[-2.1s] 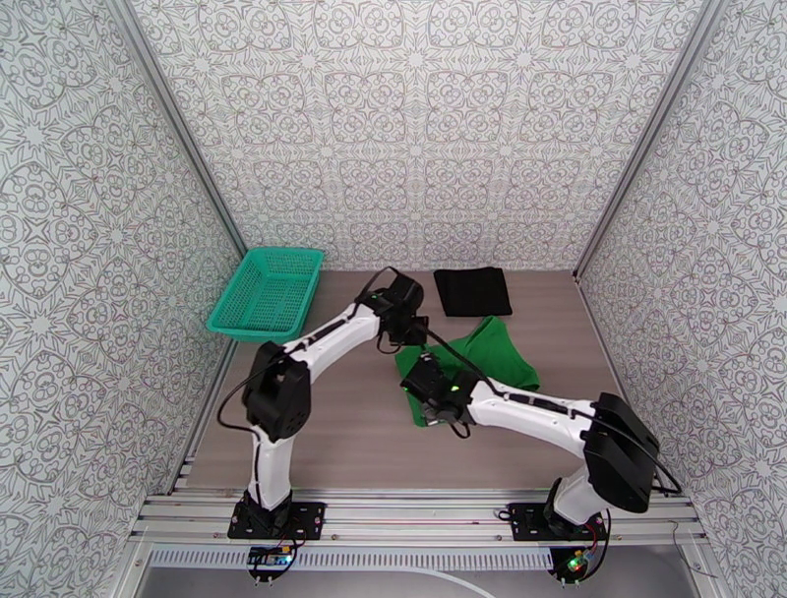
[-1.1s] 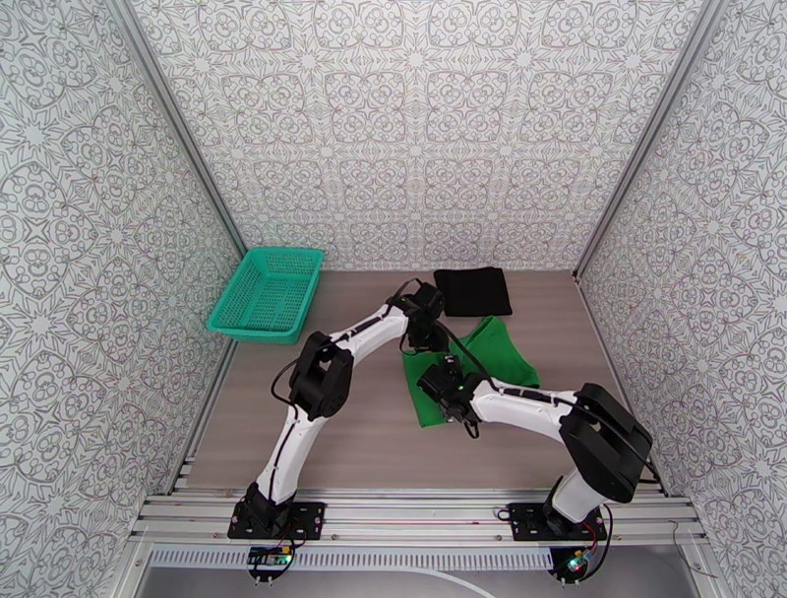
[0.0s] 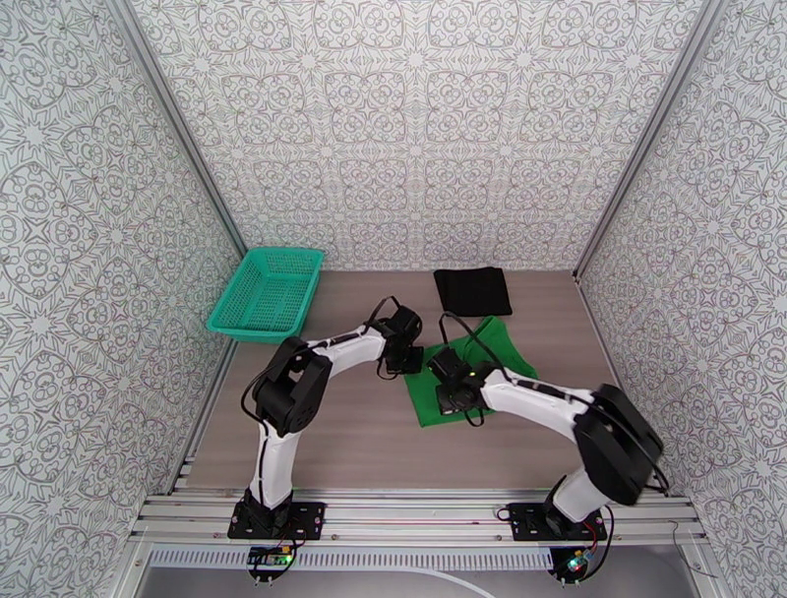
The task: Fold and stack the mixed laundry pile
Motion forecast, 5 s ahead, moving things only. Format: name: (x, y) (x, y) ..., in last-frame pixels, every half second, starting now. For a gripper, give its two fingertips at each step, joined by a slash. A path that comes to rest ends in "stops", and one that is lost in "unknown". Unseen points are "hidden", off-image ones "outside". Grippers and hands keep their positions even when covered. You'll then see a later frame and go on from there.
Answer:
green shirt: (466, 374) (455, 380) (444, 386) (436, 391) (437, 389) (435, 388) (426, 388) (418, 388) stops
left gripper: (407, 372)/(411, 373) (388, 343)/(398, 346) (369, 315)/(385, 320) (356, 301)/(376, 307) (366, 343)/(382, 344) (367, 366)/(382, 367) (356, 363)/(376, 367) (344, 359)/(369, 368) (365, 394)/(368, 410) (385, 428)/(368, 452) (390, 421)/(387, 423)
right gripper: (454, 411)/(457, 410) (437, 389)/(447, 386) (419, 367)/(436, 363) (410, 350)/(430, 346) (430, 355)/(442, 354) (445, 356)/(454, 355) (450, 351)/(466, 348) (455, 346)/(478, 341) (457, 360)/(479, 353) (459, 374)/(480, 364) (460, 388)/(481, 379)

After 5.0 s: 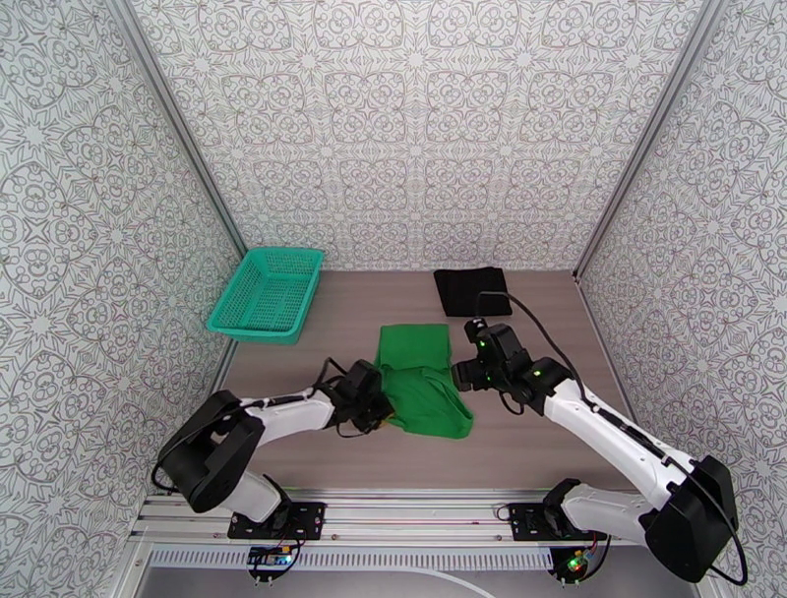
green shirt: (418, 381) (408, 380) (406, 379) (406, 379) (406, 379) (408, 361) (406, 347) (403, 341) (403, 337) stops
left gripper: (390, 421)/(387, 423) (369, 421)/(367, 423) (367, 421)/(365, 423) (370, 420)/(367, 422) (371, 420)/(369, 422) (375, 378)/(373, 381) (383, 332)/(381, 335) (387, 314)/(386, 316) (388, 301)/(381, 308) (383, 292)/(368, 307) (354, 314)/(374, 305)
right gripper: (460, 388)/(481, 379) (448, 421)/(454, 403) (442, 443)/(435, 417) (432, 434)/(428, 424) (431, 427)/(429, 423) (428, 390)/(427, 387) (425, 349)/(425, 347) (425, 333)/(425, 331) (431, 328)/(434, 321) (443, 321)/(456, 310) (435, 341)/(456, 330)

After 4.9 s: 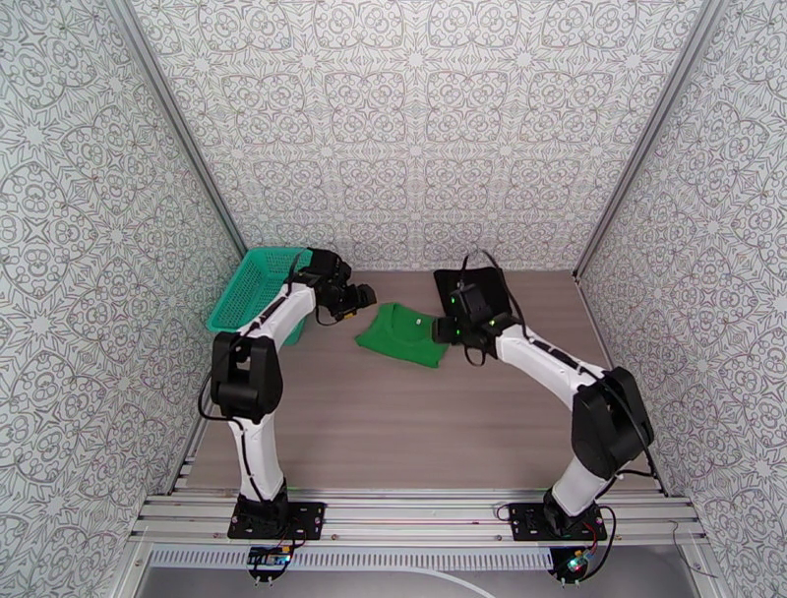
green shirt: (406, 336) (406, 336) (405, 336) (406, 334) (423, 333) (453, 304) (470, 286) (471, 289) (475, 291) stops
left gripper: (352, 314)/(373, 304) (363, 315)/(381, 312) (369, 319)/(383, 321) (378, 325)/(385, 326) (398, 325)/(400, 326) (427, 297)/(429, 299) (442, 282)/(443, 285) (439, 283)/(441, 287) (432, 278)/(438, 287) (390, 254)/(412, 257) (327, 281)/(362, 279)
right gripper: (437, 340)/(459, 329) (430, 348)/(446, 336) (426, 347)/(434, 340) (426, 345)/(430, 342) (443, 333)/(445, 332) (475, 302)/(478, 300) (492, 287)/(495, 286) (492, 291)/(495, 290) (495, 291)/(503, 289) (513, 279)/(538, 278) (518, 299)/(556, 301)

